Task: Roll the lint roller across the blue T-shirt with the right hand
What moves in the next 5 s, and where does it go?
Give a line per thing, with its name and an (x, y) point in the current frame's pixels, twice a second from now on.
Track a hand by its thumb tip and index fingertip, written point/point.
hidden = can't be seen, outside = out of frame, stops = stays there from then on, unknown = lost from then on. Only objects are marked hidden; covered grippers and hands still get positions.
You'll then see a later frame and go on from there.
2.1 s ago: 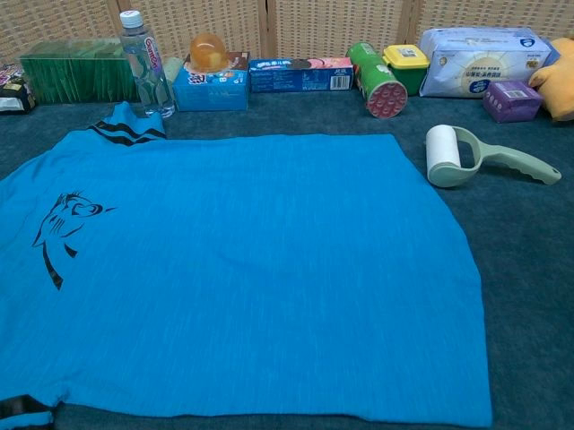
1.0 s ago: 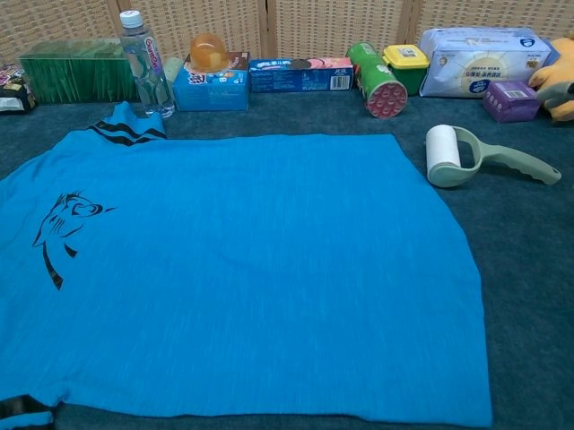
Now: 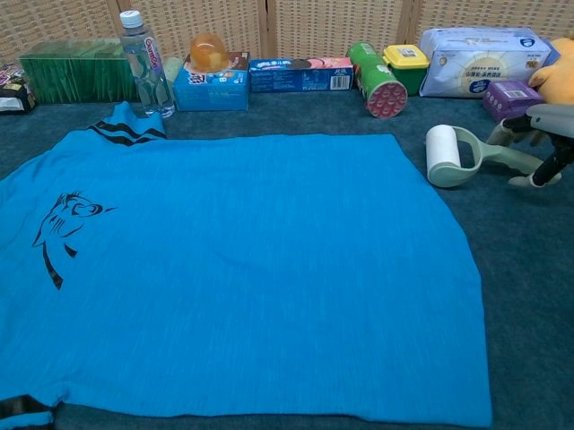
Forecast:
pale green lint roller: (483, 158) (483, 159) (484, 160) (483, 163) (482, 164) (482, 163) (482, 160) (481, 158) (479, 161) (471, 155) (421, 151)
right robot hand: (509, 182)/(489, 143) (507, 184)/(494, 148) (503, 183)/(498, 169) (496, 185)/(497, 174) (493, 187)/(495, 174) (492, 188)/(495, 174) (488, 187)/(497, 172) (486, 181)/(498, 167) (485, 168)/(493, 161) (477, 161)/(484, 154) (429, 155)/(430, 148)

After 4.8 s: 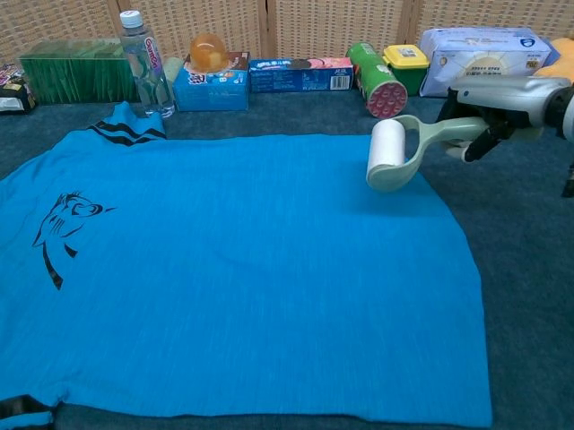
pale green lint roller: (439, 145) (385, 162) (370, 176) (323, 189) (294, 189) (337, 173) (358, 170) (312, 177) (269, 189) (263, 194) (332, 174)
right robot hand: (447, 151)/(450, 143) (395, 163)/(391, 158) (382, 180)/(378, 172) (340, 197)/(334, 186) (317, 193)/(309, 181) (357, 167)/(347, 160) (379, 163)/(365, 157) (338, 174)/(322, 166) (301, 186)/(281, 178) (294, 190)/(274, 181) (363, 168)/(343, 160)

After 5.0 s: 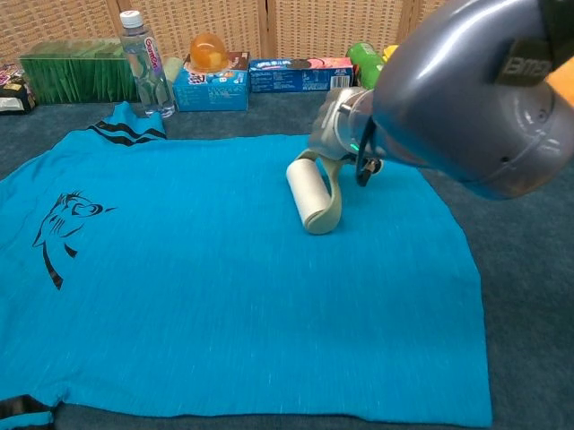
pale green lint roller: (332, 174) (396, 151) (385, 156) (353, 171) (324, 190) (314, 204) (363, 180) (426, 151) (469, 125) (493, 150) (499, 177)
right robot hand: (363, 168)/(343, 160) (426, 142)/(404, 137) (412, 147)/(389, 141) (378, 162)/(355, 156) (348, 179)/(323, 174) (338, 192)/(312, 187) (386, 168)/(362, 165) (445, 144)/(425, 140) (480, 131)/(467, 122) (515, 145)/(472, 106) (542, 150)/(478, 85)

